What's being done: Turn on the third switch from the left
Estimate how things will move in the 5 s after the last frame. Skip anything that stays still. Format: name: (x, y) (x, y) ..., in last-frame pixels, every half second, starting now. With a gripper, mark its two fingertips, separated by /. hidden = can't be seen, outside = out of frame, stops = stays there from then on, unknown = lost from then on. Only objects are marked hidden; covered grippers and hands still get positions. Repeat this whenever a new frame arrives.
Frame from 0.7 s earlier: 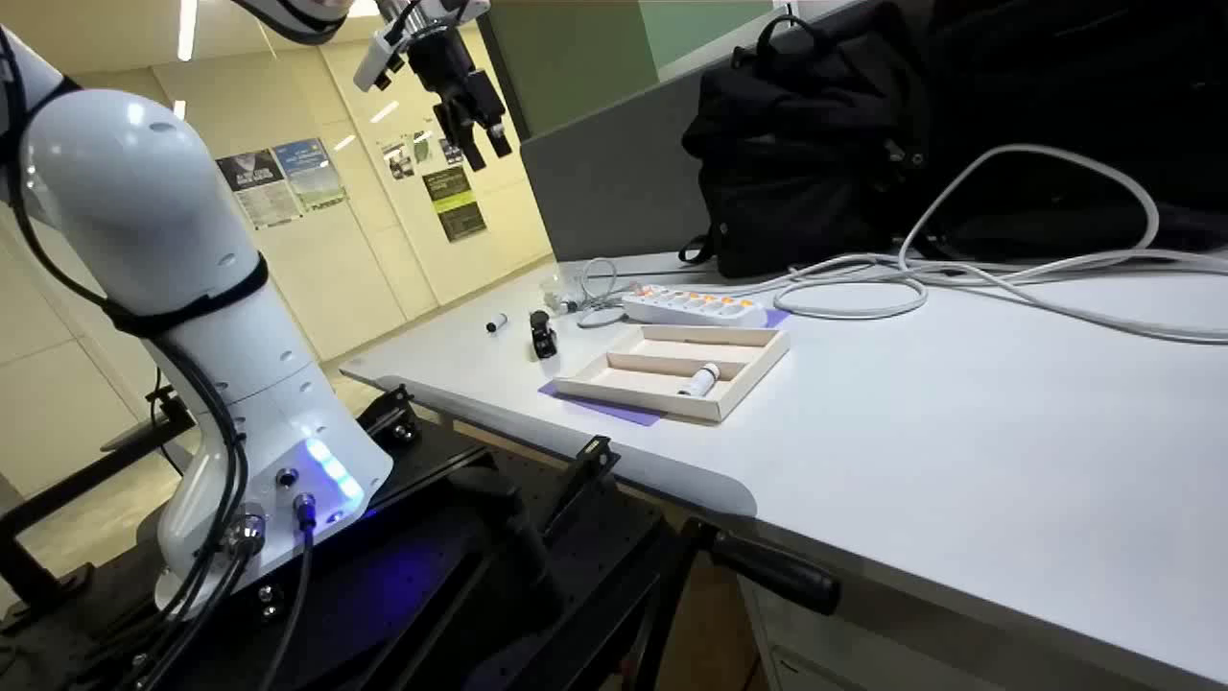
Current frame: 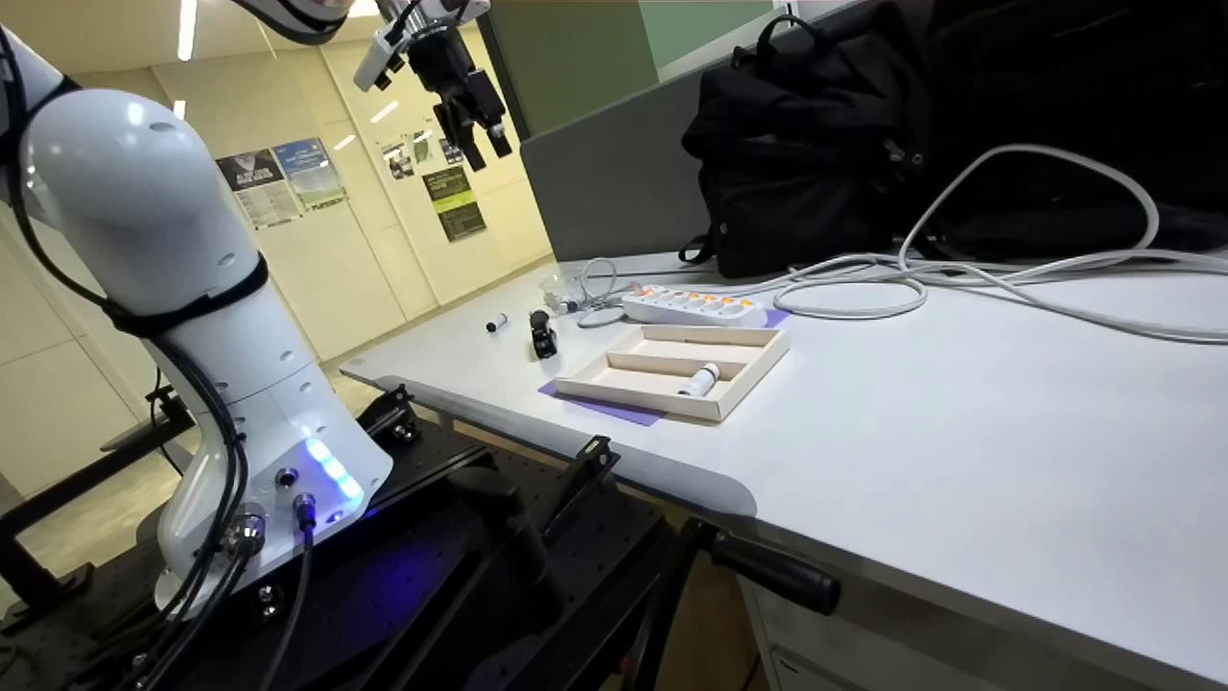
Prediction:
robot gripper: (478, 169)/(505, 154) (536, 155)/(557, 144) (595, 142)/(610, 134) (648, 179)/(655, 176) (658, 186)/(664, 184) (667, 236)/(673, 235) (675, 266)/(680, 264) (681, 288)/(687, 286) stops

